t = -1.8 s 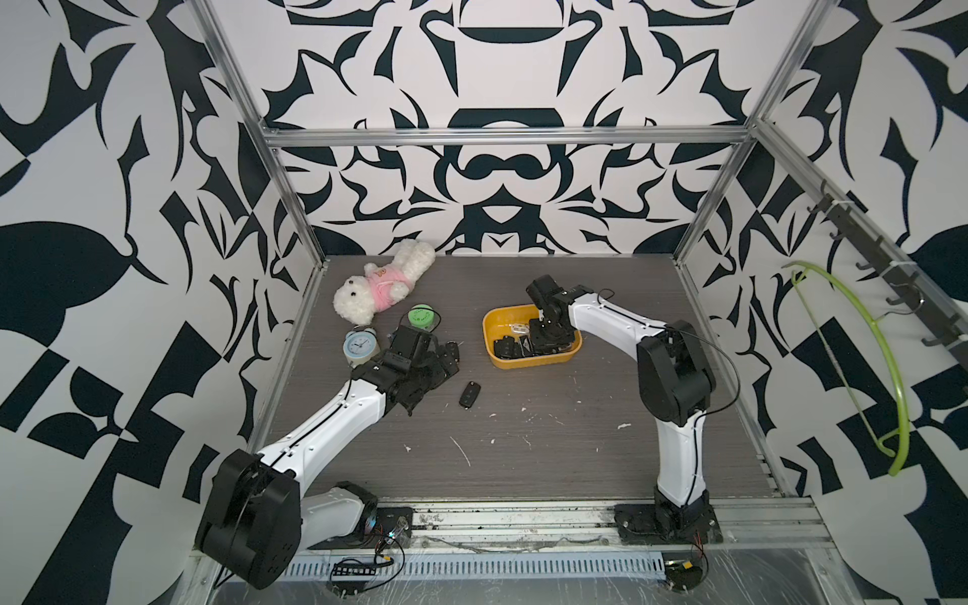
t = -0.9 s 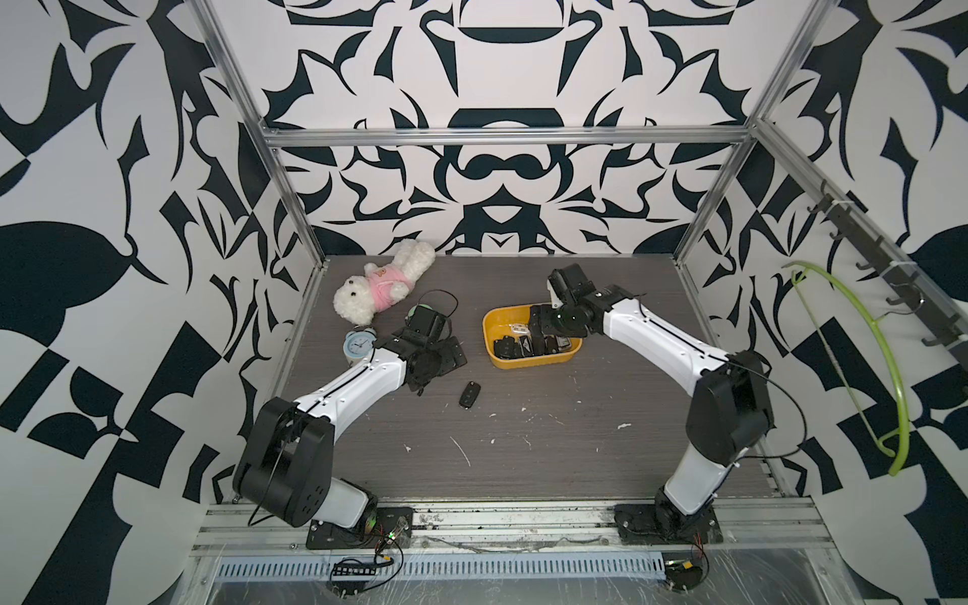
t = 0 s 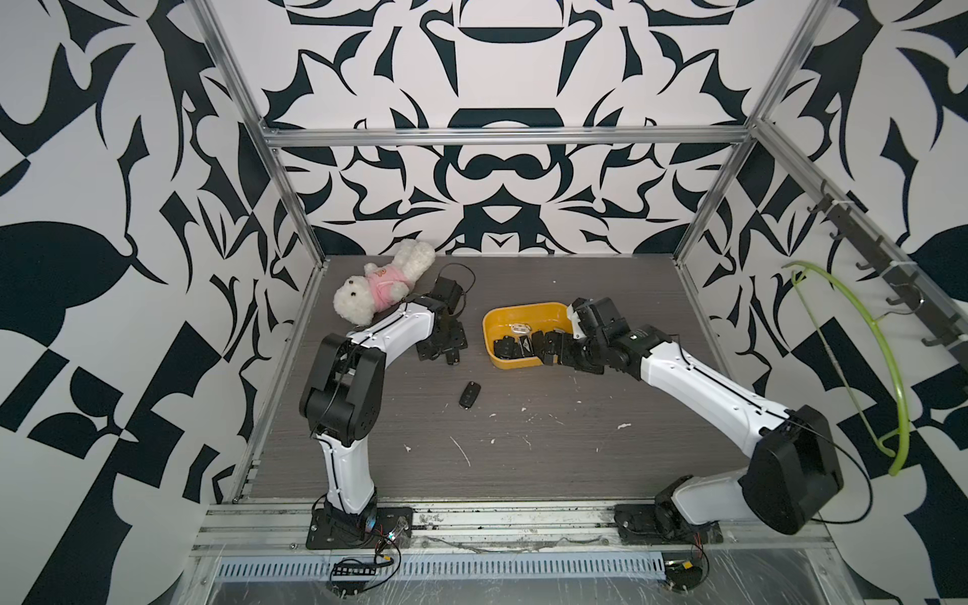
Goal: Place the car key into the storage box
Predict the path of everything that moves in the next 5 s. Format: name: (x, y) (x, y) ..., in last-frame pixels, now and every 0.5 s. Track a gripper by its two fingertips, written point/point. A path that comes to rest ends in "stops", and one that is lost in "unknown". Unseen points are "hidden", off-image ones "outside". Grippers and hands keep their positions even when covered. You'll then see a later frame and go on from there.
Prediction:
black car key with silver trim: (452, 354) (452, 354) (452, 354) (452, 354) (455, 345) (484, 334) (519, 336) (522, 343) stops
robot's left gripper: (432, 353)/(459, 345) (439, 356)/(464, 352) (441, 359)/(461, 356) (445, 357)/(458, 355) (444, 345)/(457, 342) (483, 331)/(496, 327) (522, 334)/(535, 331) (520, 342)/(532, 339) (514, 343)/(536, 338) (499, 309)/(523, 306) (465, 360)/(490, 362)
robot's right gripper: (535, 351)/(568, 359) (532, 350)/(564, 359) (532, 351)/(564, 360) (532, 351)/(564, 360) (532, 352)/(565, 361) (537, 349)/(569, 359) (550, 348)/(584, 358) (553, 350)/(588, 360) (554, 350)/(589, 360) (553, 347)/(587, 359) (547, 348)/(580, 360)

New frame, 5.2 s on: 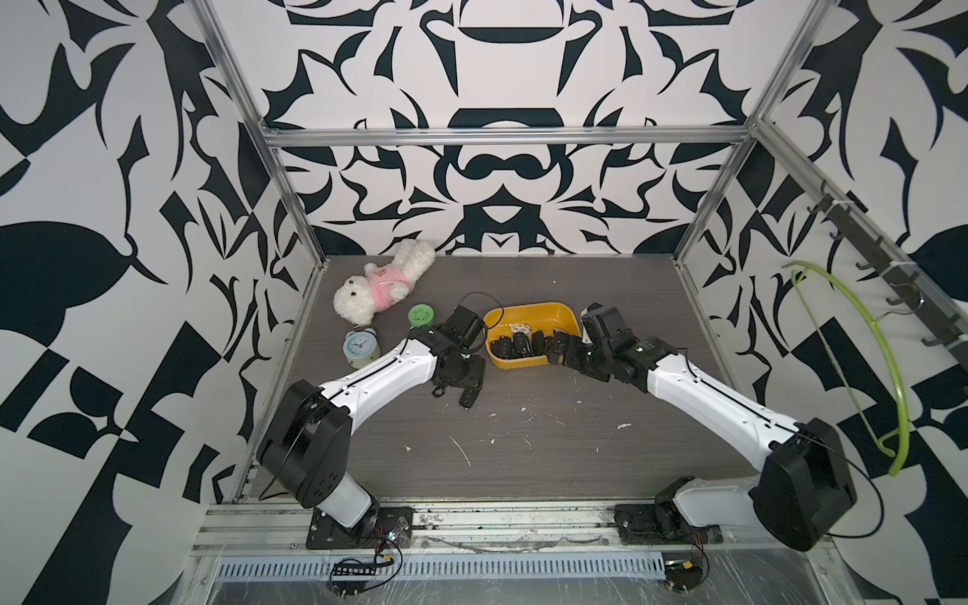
black oblong car key: (469, 395) (469, 395) (469, 395) (469, 395) (469, 385) (480, 354) (508, 330) (527, 333) stops
robot's left gripper: (455, 378)/(480, 380) (455, 397)/(478, 400) (459, 394)/(481, 397) (463, 394)/(476, 396) (460, 394)/(473, 395) (476, 349)/(490, 348) (519, 317)/(532, 314) (527, 331)/(539, 328) (524, 336)/(536, 333) (519, 336)/(543, 330) (463, 296)/(503, 291)
robot's right gripper: (545, 349)/(577, 362) (544, 350)/(576, 363) (544, 350)/(576, 363) (544, 350)/(576, 364) (544, 349)/(577, 363) (545, 350)/(578, 364) (554, 347)/(587, 361) (565, 347)/(599, 361) (566, 349)/(601, 363) (569, 351)/(604, 364) (608, 335)/(649, 344)

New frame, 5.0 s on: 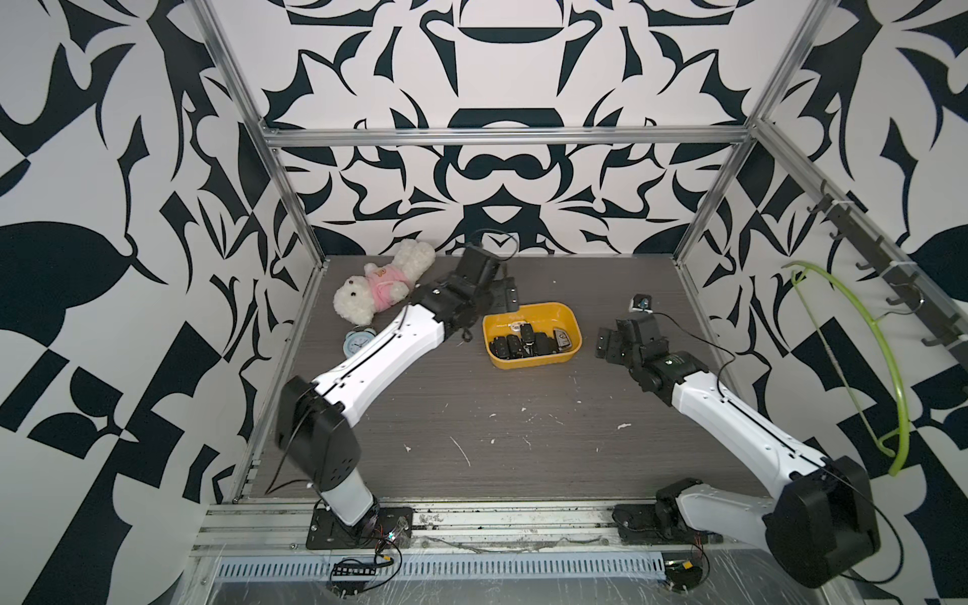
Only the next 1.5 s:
robot's left gripper: (473, 297)/(513, 292) (350, 347)/(389, 335) (359, 353)/(396, 347) (358, 346)/(395, 340)
robot's right gripper: (604, 334)/(644, 342) (619, 350)/(659, 354) stops

